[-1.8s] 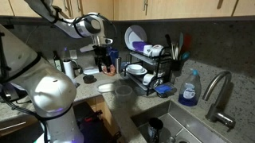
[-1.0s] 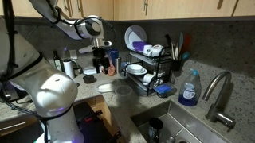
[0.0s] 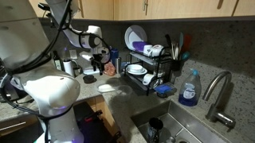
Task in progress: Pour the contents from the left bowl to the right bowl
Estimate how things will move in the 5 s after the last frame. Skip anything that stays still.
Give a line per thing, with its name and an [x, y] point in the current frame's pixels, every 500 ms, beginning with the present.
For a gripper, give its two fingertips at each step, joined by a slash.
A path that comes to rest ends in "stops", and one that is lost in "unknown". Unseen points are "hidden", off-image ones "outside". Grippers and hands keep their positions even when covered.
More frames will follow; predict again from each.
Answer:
gripper: [101, 74]/[95, 71] [101, 75]/[95, 71] [100, 76]/[95, 72] [103, 79]/[100, 75] [110, 79]/[107, 74] [113, 80]/[111, 76] [116, 82]/[114, 79] [115, 83]/[114, 81] [113, 82]/[113, 82] [113, 81]/[112, 81] [113, 78]/[113, 77]

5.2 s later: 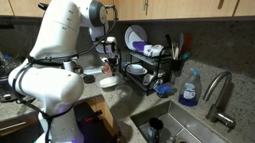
clear rectangular plastic bowl: [109, 80] [111, 74] [114, 73] [118, 74] [123, 75] [128, 75] [129, 75] [129, 75] [129, 74] [128, 73] [126, 72]
white rice: [109, 81] [111, 76] [114, 74] [118, 76] [122, 78] [126, 79] [127, 79] [127, 80] [125, 80] [124, 80] [122, 79]
gripper: [114, 75]/[113, 75] [115, 69]/[115, 69] [119, 66]/[119, 66] [124, 67]/[124, 66] [129, 68]/[129, 68] [132, 68]/[132, 68] [133, 66]/[133, 66] [133, 66]/[133, 65] [132, 64]/[132, 64] [132, 63]/[132, 62] [129, 61]/[129, 61]

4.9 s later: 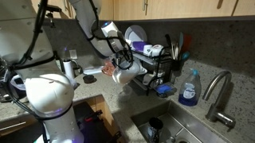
clear rectangular plastic bowl: [126, 71] [125, 73] [125, 74] [125, 74] [125, 74] [128, 72] [129, 70] [129, 69] [129, 68] stops
white rice: [122, 79] [121, 80] [121, 81] [121, 81] [121, 81] [124, 80] [126, 78] [126, 78] [127, 77] stops
gripper: [130, 61]/[130, 61] [128, 61]/[128, 61] [128, 64]/[128, 64] [128, 65]/[128, 64] [128, 64]/[128, 64] [130, 61]/[130, 61] [131, 59]/[130, 59] [130, 60]/[130, 60] [130, 58]/[130, 57] [131, 56]/[131, 56] [132, 56]/[131, 55]

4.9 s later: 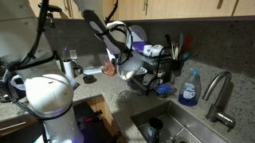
white rice: [127, 75] [127, 75] [127, 75] [127, 75] [127, 77] [126, 78] [126, 81] [126, 84] [126, 88] [125, 92] [124, 94]

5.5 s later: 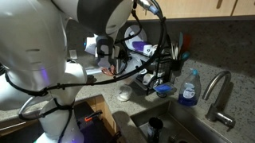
clear rectangular plastic bowl: [131, 70] [130, 70] [130, 70] [130, 69] [130, 68] [131, 68] [131, 68] [132, 67] stops

